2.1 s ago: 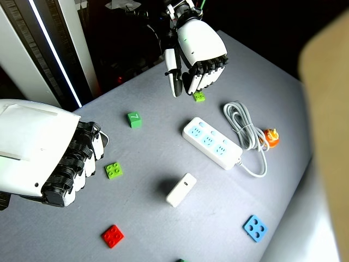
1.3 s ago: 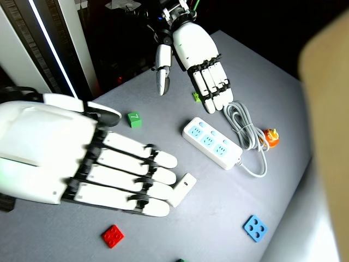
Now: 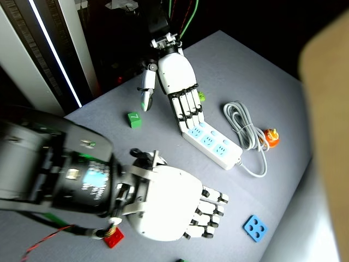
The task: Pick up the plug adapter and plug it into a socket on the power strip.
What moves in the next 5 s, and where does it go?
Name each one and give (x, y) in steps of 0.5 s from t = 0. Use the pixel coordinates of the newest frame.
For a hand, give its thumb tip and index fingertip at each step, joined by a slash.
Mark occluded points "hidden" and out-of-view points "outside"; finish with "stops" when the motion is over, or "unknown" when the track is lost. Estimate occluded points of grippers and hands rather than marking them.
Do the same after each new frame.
white plug adapter: hidden hidden (181, 190) (181, 190) (181, 190) (181, 190) hidden hidden hidden (220, 162) (224, 150)
left robot hand: (166, 165)/(228, 200) (171, 167)/(226, 200) (175, 172)/(219, 202) (175, 175)/(213, 202) (177, 176)/(209, 200) (179, 176)/(205, 199) (179, 180)/(195, 193) (178, 181)/(192, 193) (215, 170)/(232, 184) (222, 149)/(239, 161) (223, 138)/(241, 149)
right robot hand: (145, 111)/(184, 132) (149, 114)/(187, 134) stops

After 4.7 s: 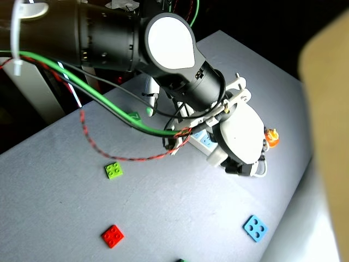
left robot hand: (224, 139)/(242, 150) (223, 138)/(241, 148) (222, 138)/(241, 148) (220, 140)/(239, 150) (220, 141)/(239, 150) (220, 140)/(239, 148) (218, 140)/(238, 147) (217, 141)/(237, 148) (216, 140)/(238, 148) (214, 138)/(240, 148) (212, 134)/(241, 145)

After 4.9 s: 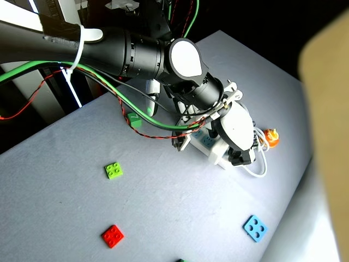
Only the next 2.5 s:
left robot hand: (213, 136)/(241, 148) (208, 126)/(242, 135) (202, 116)/(243, 123) (188, 100)/(234, 117) (184, 124)/(215, 126) (176, 144)/(191, 136)
right robot hand: (150, 116)/(189, 134) (153, 113)/(193, 131) (156, 109)/(196, 128) (162, 101)/(202, 117) (172, 93)/(201, 100) (187, 91)/(202, 90)

